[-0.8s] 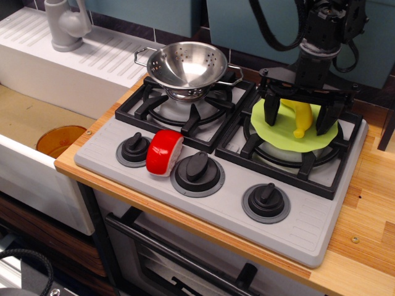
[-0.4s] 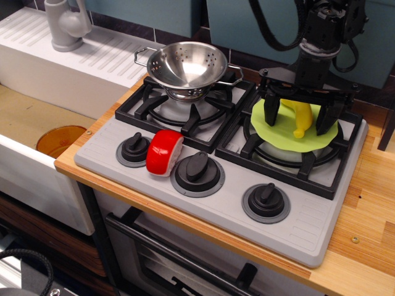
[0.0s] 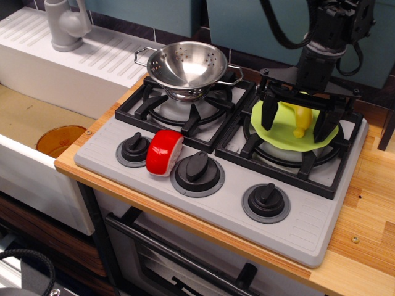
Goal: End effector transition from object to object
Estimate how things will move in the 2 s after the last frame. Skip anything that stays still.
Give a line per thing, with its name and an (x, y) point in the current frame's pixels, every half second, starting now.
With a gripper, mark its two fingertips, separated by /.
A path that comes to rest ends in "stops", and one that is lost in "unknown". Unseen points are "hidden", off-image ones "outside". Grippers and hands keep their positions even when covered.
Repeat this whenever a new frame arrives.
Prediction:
black robot gripper: (267, 129)/(318, 141) (239, 111)/(291, 125) (211, 93)/(264, 110) (187, 113)/(237, 131) (172, 125)/(220, 144)

